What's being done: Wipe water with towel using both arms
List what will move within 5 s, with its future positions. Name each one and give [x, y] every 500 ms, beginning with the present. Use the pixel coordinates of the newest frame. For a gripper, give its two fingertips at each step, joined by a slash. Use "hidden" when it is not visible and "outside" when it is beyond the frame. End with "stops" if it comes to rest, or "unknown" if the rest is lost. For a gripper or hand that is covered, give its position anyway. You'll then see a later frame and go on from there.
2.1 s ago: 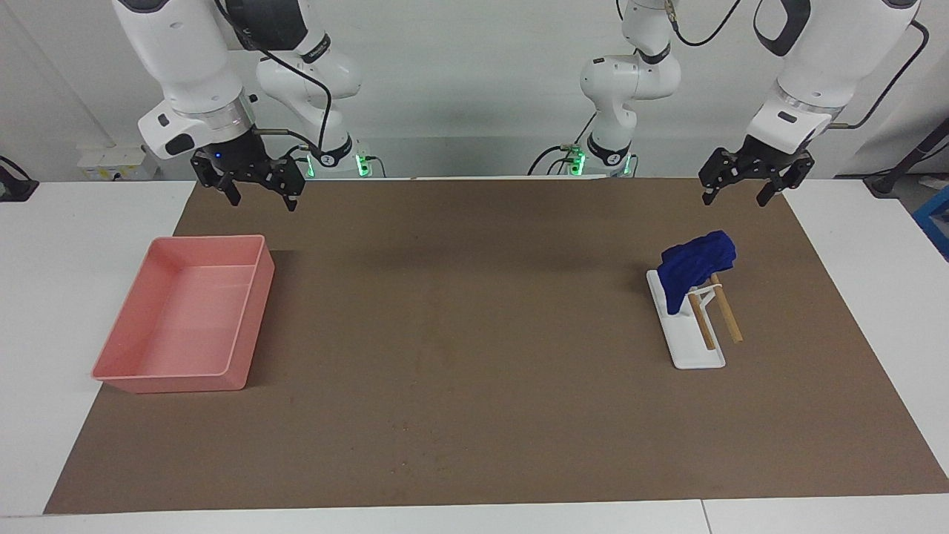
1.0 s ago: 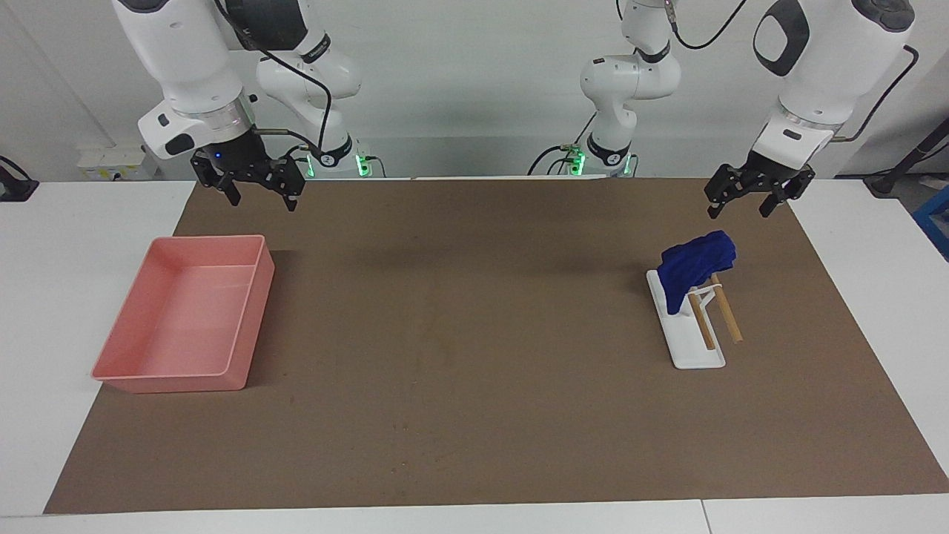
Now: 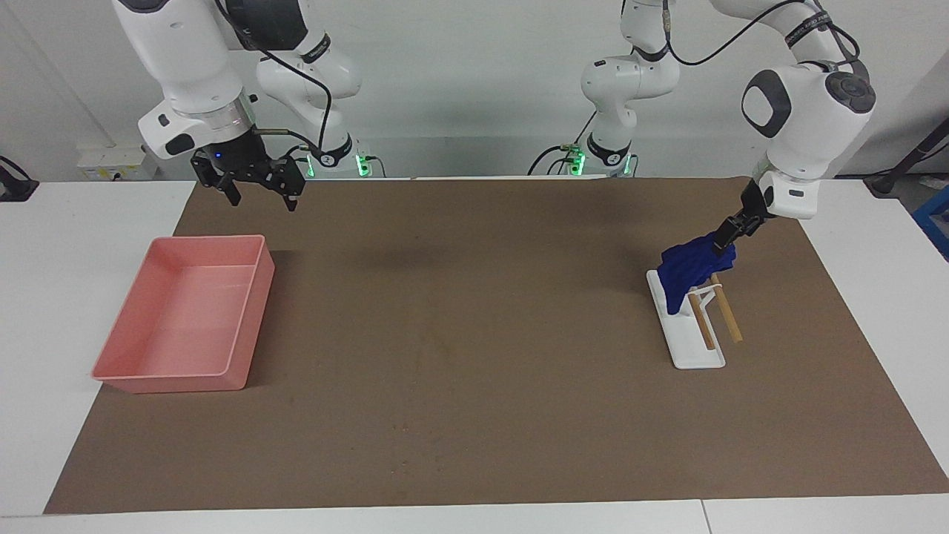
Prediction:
blue towel: [694, 266] [694, 266] [693, 265] [686, 261] [641, 243] [545, 230] [488, 219] [485, 213] [481, 211] [463, 224] [409, 305]
robot's left gripper: [718, 252]/[747, 233] [716, 253]/[740, 231] [715, 260]/[729, 243] [712, 249]/[717, 242] [672, 229]/[672, 222] [561, 214]/[559, 206] [508, 197]/[504, 190] [509, 192]/[504, 185] [511, 194]/[501, 183] [546, 207]/[520, 176] [601, 216]/[585, 181]
robot's right gripper: [239, 202]/[291, 207] [239, 201]/[291, 207] [251, 201]/[299, 211] [306, 199]/[336, 218] [394, 192]/[399, 222] [464, 193]/[461, 229] [481, 191]/[481, 227] [480, 199]/[480, 221] [478, 208]/[478, 216] [459, 223]/[460, 230] [404, 306]/[405, 311]

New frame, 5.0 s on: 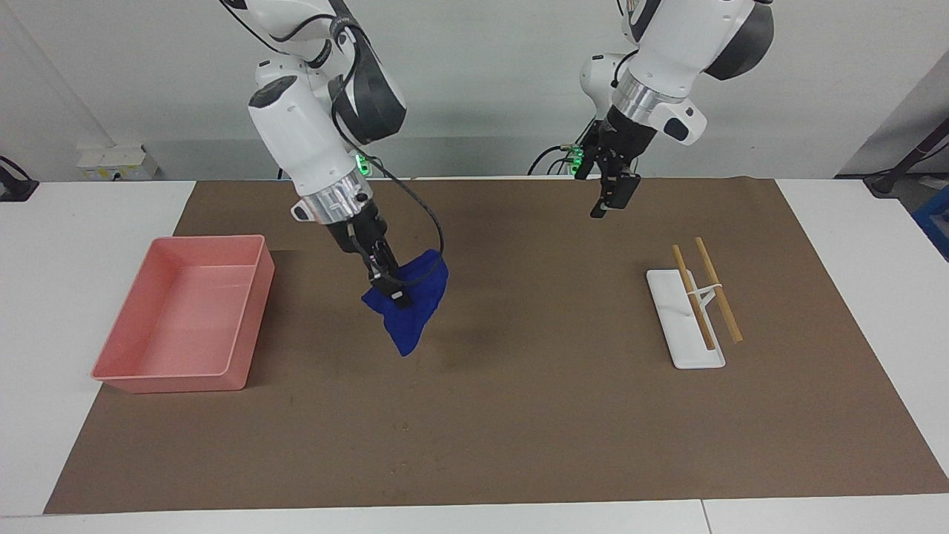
blue towel: [409, 300] [403, 375] [409, 409] [417, 395] [433, 363] [438, 322] [440, 279] [438, 267] [408, 307] [357, 361] [279, 327]
robot's left gripper: [597, 216]/[581, 181] [672, 221]/[660, 185] [745, 225]/[721, 190] [753, 227]/[736, 196] [738, 218]/[761, 198] [735, 197]/[775, 184] [733, 197]/[779, 192] [733, 192]/[780, 187] [717, 188]/[768, 185] stops
robot's right gripper: [405, 301]/[406, 306] [391, 389]/[392, 395] [403, 413]/[405, 419] [409, 394]/[411, 399] [430, 358]/[433, 363] [434, 317]/[437, 321] [438, 270]/[442, 275] [433, 264]/[439, 267] [402, 304]/[408, 306] [351, 362]/[358, 364] [275, 328]/[282, 330]

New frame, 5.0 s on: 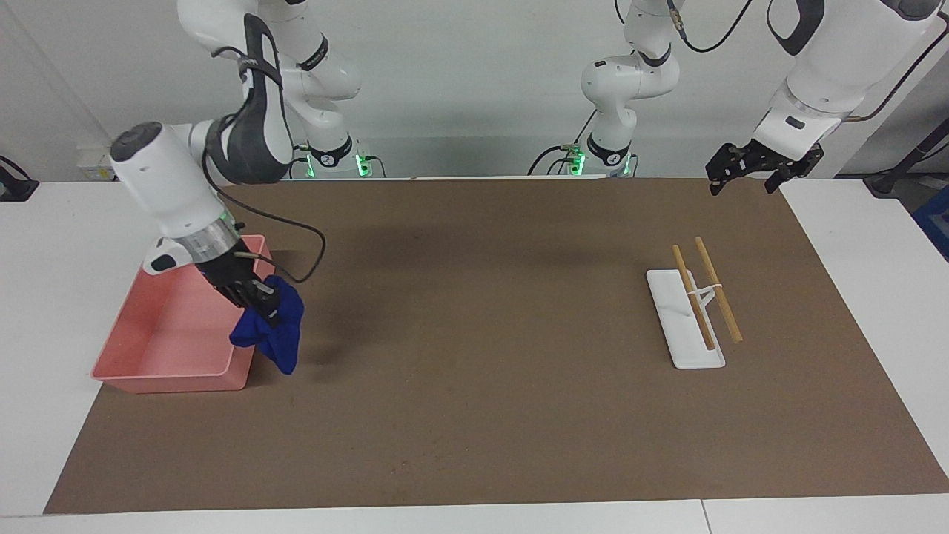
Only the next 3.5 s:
blue towel: [271, 323] [202, 277] [203, 267] [211, 274] [217, 279] stops
robot's left gripper: [716, 191]/[768, 188] [715, 191]/[767, 188] [717, 192]/[769, 189] [730, 202]/[783, 197] [746, 199]/[796, 191] [741, 196]/[790, 189] [739, 196]/[788, 189] [731, 194]/[781, 189]
robot's right gripper: [266, 320]/[273, 322] [198, 274]/[205, 276] [199, 267]/[207, 268] [200, 270]/[215, 273] [188, 255]/[232, 260] [235, 230]/[284, 236] [221, 208]/[273, 215] [223, 202]/[275, 209]

